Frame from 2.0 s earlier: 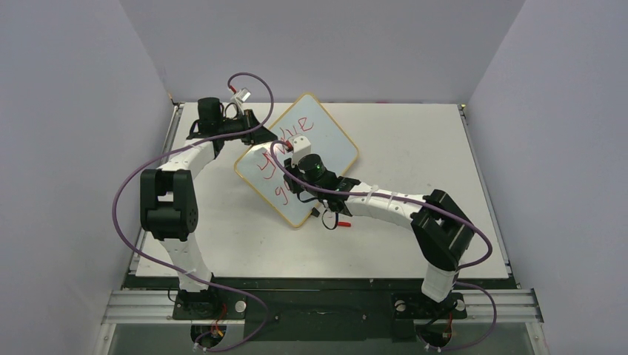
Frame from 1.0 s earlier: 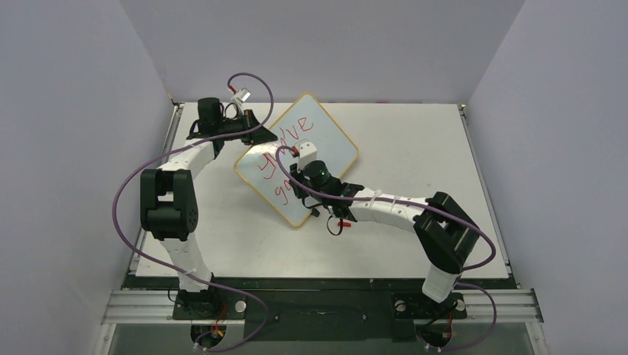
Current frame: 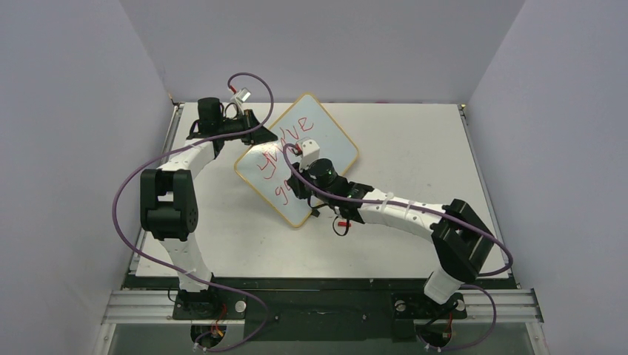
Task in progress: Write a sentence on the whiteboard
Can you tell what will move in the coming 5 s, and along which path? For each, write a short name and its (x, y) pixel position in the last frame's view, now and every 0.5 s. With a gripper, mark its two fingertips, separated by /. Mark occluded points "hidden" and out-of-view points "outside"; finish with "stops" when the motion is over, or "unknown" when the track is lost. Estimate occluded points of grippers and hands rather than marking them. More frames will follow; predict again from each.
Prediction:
robot's right gripper: (289, 181)/(292, 179) (289, 171)/(291, 170) (289, 174)/(291, 173) (293, 166)/(296, 165) (284, 162)/(286, 161) (282, 162)/(285, 161) (291, 172)/(294, 171) (300, 182)/(303, 181) (301, 176)/(304, 175) (296, 163)/(299, 162) (307, 143)/(311, 142)

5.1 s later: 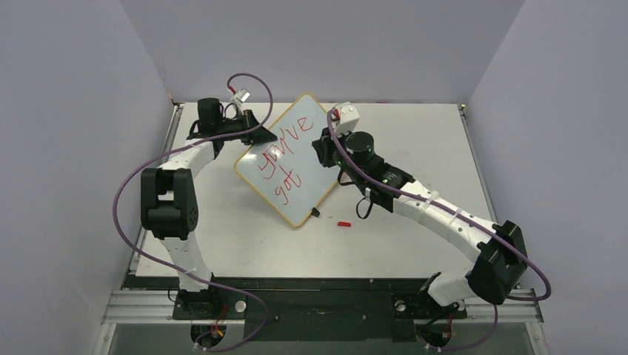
robot's right gripper: (314, 142)/(317, 141) (327, 153)/(330, 152) (314, 158)/(317, 157) (307, 151)/(310, 150) (302, 153)/(305, 152) (299, 151)/(302, 150) (304, 146)/(306, 145) (302, 144)/(305, 144) (295, 138)/(298, 137) (296, 140)/(299, 140) (298, 144)/(301, 143)

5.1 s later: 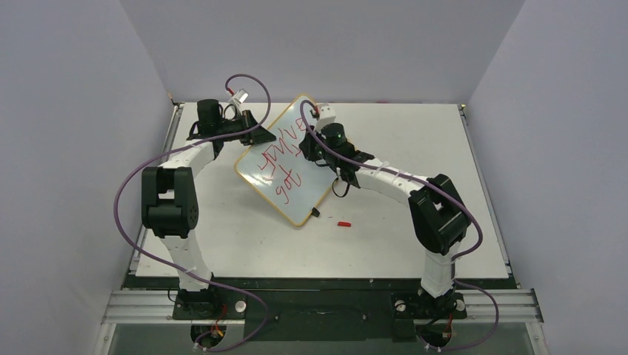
robot's right gripper: (300, 146)/(303, 145) (306, 155)/(309, 155) (311, 160)/(313, 160) (310, 154)/(313, 154) (307, 139)/(310, 138) (302, 133)/(305, 132) (303, 140)/(306, 139) (313, 154)/(316, 153) (313, 152)/(316, 151) (308, 144)/(311, 143) (308, 142)/(311, 141)

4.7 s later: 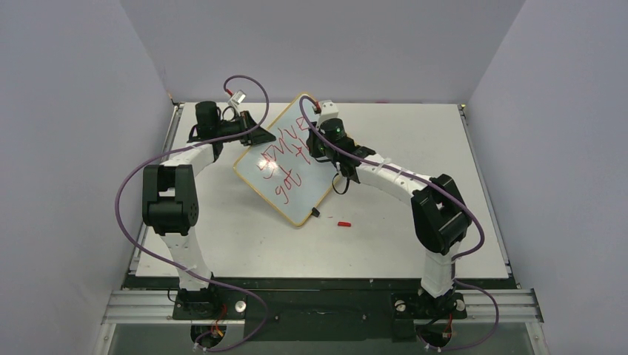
robot's right gripper: (307, 142)/(310, 142) (308, 141)/(311, 140) (311, 136)/(314, 136) (314, 142)/(317, 142) (319, 149)/(322, 148) (322, 141)/(325, 141) (317, 131)/(320, 130) (317, 133)/(320, 132) (320, 138)/(323, 137) (322, 144)/(325, 144) (321, 138)/(324, 138)

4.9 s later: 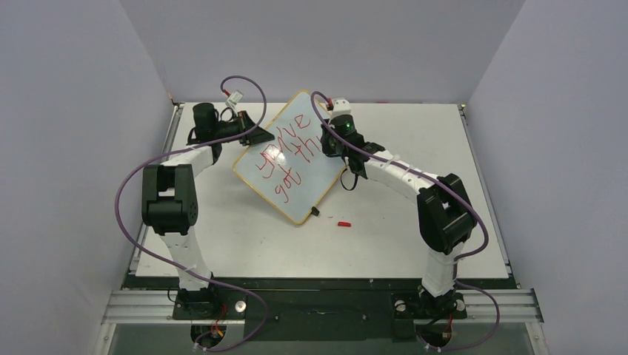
robot's right gripper: (322, 140)/(325, 140) (314, 120)/(317, 119) (310, 125)/(314, 125) (315, 123)/(318, 122) (320, 125)/(323, 125) (326, 121)/(330, 121) (330, 115)/(333, 115) (328, 111)/(331, 111) (325, 115)/(328, 115) (320, 119)/(323, 119) (321, 123)/(324, 123)

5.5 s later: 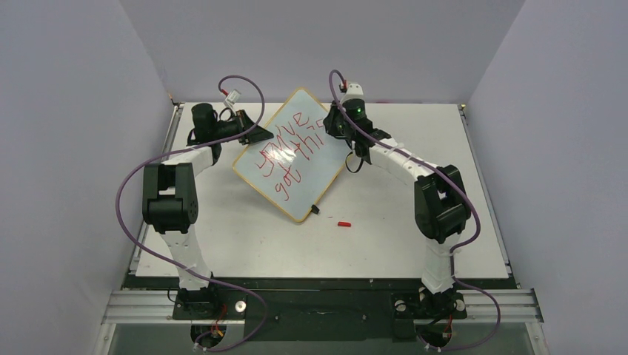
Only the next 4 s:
robot's right gripper: (325, 122)/(328, 121) (329, 121)/(332, 121) (331, 128)/(334, 128) (331, 131)/(334, 131) (327, 133)/(330, 133) (323, 133)/(326, 133) (333, 114)/(336, 114) (349, 154)/(352, 153) (352, 147)/(355, 147)

